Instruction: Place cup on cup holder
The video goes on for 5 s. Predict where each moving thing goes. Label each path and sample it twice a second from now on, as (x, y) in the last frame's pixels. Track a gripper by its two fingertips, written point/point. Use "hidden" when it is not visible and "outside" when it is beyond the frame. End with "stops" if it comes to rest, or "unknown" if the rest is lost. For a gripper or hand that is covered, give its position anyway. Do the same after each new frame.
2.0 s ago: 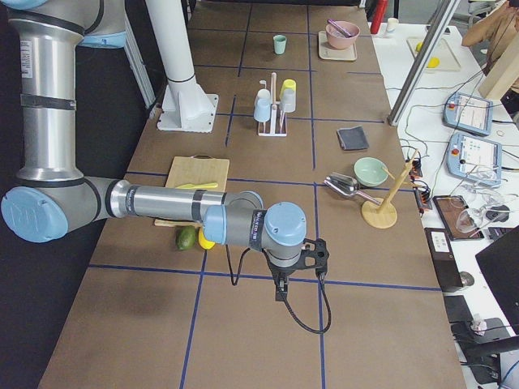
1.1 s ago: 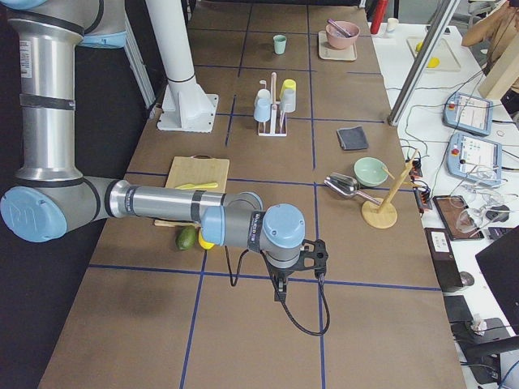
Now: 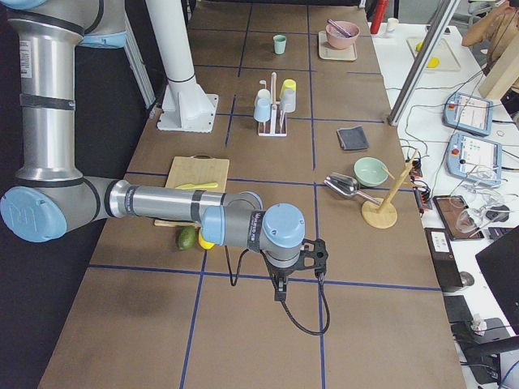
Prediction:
robot's left gripper: outside/(293, 2) outside outside (307, 12)/(302, 19) (309, 27)/(302, 34) (306, 32)/(300, 40) (299, 36)/(294, 44) (293, 40)/(287, 48) (287, 41)/(282, 49) (285, 40)/(280, 49) (281, 43)/(276, 52)
robot's right gripper: (283, 260)/(283, 291) (288, 244)/(292, 272) (294, 205)/(304, 225) (285, 190)/(299, 205) (280, 196)/(298, 207) (272, 199)/(290, 210) (274, 202)/(294, 211) (271, 206)/(291, 215) (272, 215)/(292, 224) (270, 218)/(290, 228) (267, 221)/(287, 232)

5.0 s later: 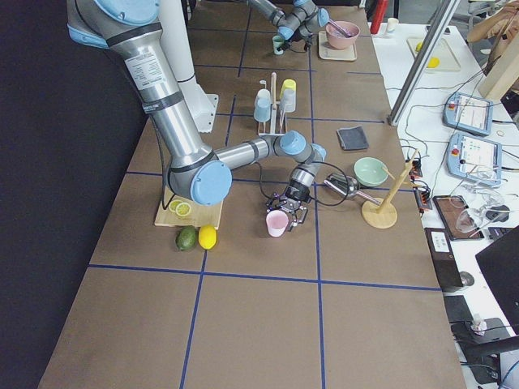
pink cup: (277, 224) (281, 215) (285, 206) (289, 199) hidden hidden hidden (310, 98) (304, 94) (297, 91) (295, 91)
mint green cup: (278, 45) (277, 44) (276, 44) (276, 43) (282, 40) (287, 37) (300, 37) (314, 38) (322, 36) (320, 32) (304, 37)
robot's left gripper: (281, 43)/(277, 51) (278, 44)/(274, 53) (276, 44)/(271, 53) (274, 44)/(270, 52) (274, 42)/(271, 48) (282, 36)/(278, 41) (301, 40)/(294, 43) (317, 43)/(309, 47) (326, 41)/(316, 44) (327, 34)/(314, 39) (302, 37)/(290, 43)
robot's right gripper: (267, 221)/(287, 232) (266, 223)/(285, 234) (268, 223)/(282, 232) (283, 191)/(296, 200) (294, 148)/(308, 157) (297, 118)/(311, 126) (302, 102)/(317, 108) (297, 91)/(312, 96) (291, 89)/(306, 95) (287, 87)/(300, 93) (285, 86)/(298, 92)

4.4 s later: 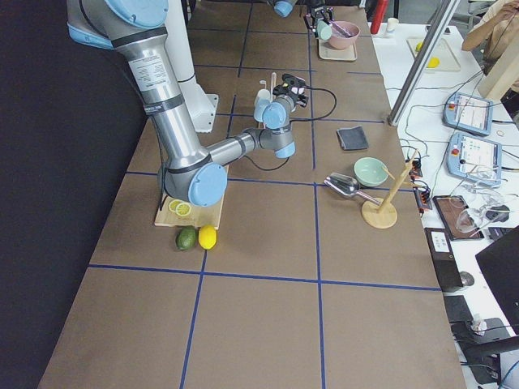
pink cup: (298, 91) (295, 91) (293, 91) (291, 92) (290, 95) (289, 101) (287, 107) stops
mint green cup: (324, 31) (307, 36) (291, 42) (275, 47) (271, 54) (268, 61) (266, 67) (266, 72) (267, 74) (263, 82) (261, 85)
robot's left gripper: (329, 34)/(316, 39) (307, 37)/(294, 44) (293, 37)/(280, 41) (282, 49)/(270, 53) (279, 54)/(267, 58) (276, 63)/(264, 67) (274, 70)/(262, 74) (274, 73)/(262, 77) (275, 76)/(263, 79) (276, 73)/(260, 78) (277, 70)/(260, 75)
robot's right gripper: (288, 87)/(301, 93) (285, 86)/(298, 91) (286, 88)/(299, 94) (284, 89)/(297, 95) (284, 92)/(297, 97) (284, 92)/(297, 98) (280, 92)/(298, 100) (282, 92)/(300, 102) (311, 115)/(326, 133) (314, 186)/(318, 213) (302, 240)/(299, 268)

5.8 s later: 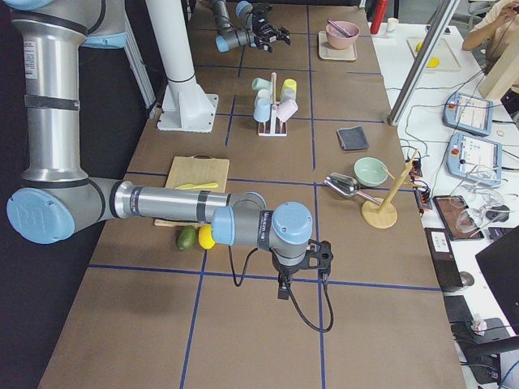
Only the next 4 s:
robot's left gripper: (293, 44)/(277, 52) (312, 44)/(297, 52) (320, 29)/(311, 37) (313, 15)/(310, 23) (303, 2)/(301, 10) outside stops
robot's right gripper: (286, 259)/(283, 289) (275, 249)/(272, 277) (268, 267)/(266, 298) (270, 273)/(270, 305) (272, 275)/(274, 307) (276, 281)/(278, 313) (282, 279)/(282, 311) (285, 274)/(285, 305) (289, 258)/(292, 288)

